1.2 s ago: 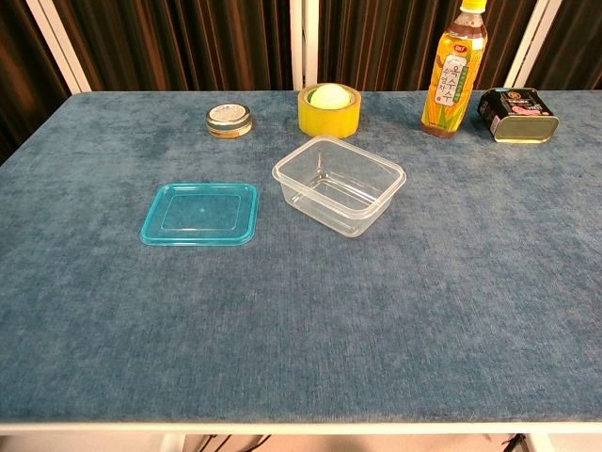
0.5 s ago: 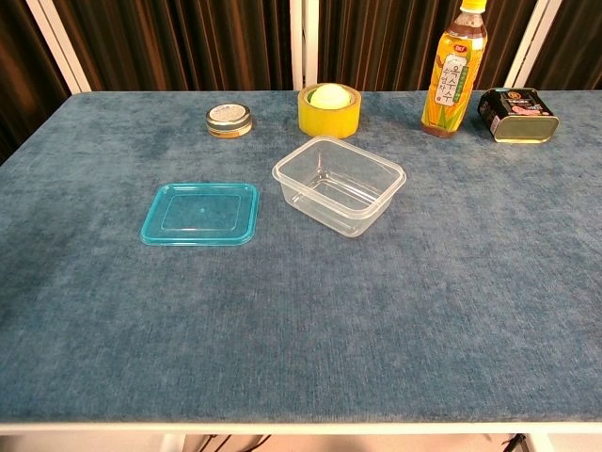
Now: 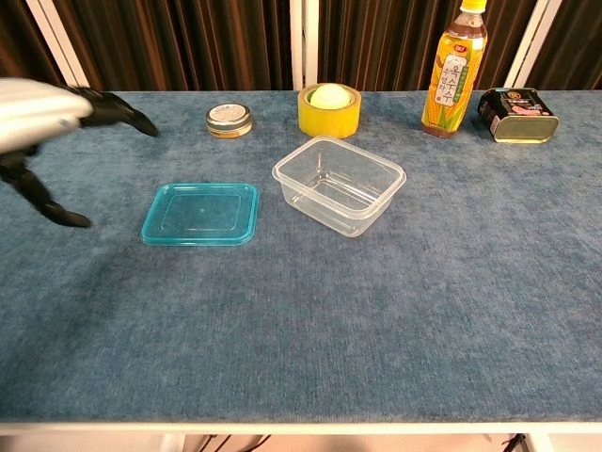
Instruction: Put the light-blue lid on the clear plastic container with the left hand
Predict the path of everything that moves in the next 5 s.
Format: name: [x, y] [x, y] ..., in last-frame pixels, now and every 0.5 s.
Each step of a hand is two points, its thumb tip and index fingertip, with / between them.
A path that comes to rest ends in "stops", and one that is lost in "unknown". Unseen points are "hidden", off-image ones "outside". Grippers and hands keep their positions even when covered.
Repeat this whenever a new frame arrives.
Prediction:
light-blue plastic lid: [200, 214] [201, 214] [203, 210] [204, 200] [204, 198] [204, 198] [201, 188] [223, 152] [300, 139] [334, 156] [337, 170]
left robot hand: [90, 224]/[156, 134] [171, 242]/[229, 163] [173, 239]/[227, 166] [172, 219]/[224, 149] [175, 219]/[230, 153] [177, 228]/[232, 166] [176, 220]/[230, 162] [194, 184]/[253, 123] [267, 169]/[332, 111] [303, 184]/[365, 131] [308, 197]/[367, 145]

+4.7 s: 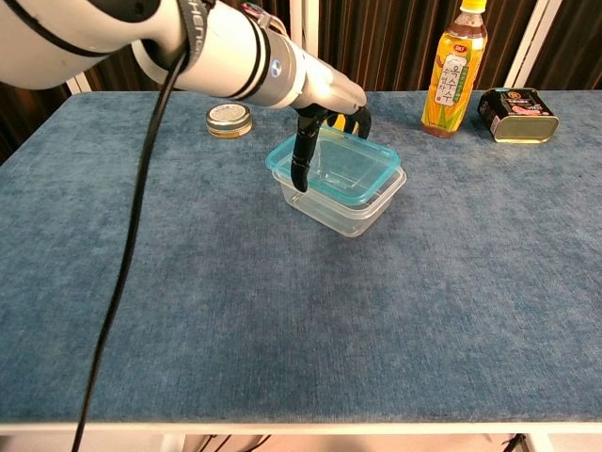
light-blue plastic lid: [333, 164] [340, 174] [340, 175] [339, 176] [339, 176] [339, 176] [336, 175] [339, 175] [345, 177] stops
left robot hand: [304, 191]/[363, 138] [310, 201]/[370, 149] [309, 201]/[371, 152] [309, 205]/[369, 153] [309, 207]/[373, 146] [263, 192]/[322, 140] [248, 219]/[306, 166] [249, 228]/[307, 174] [274, 215]/[333, 161] [289, 214]/[343, 162] [289, 203]/[342, 147]

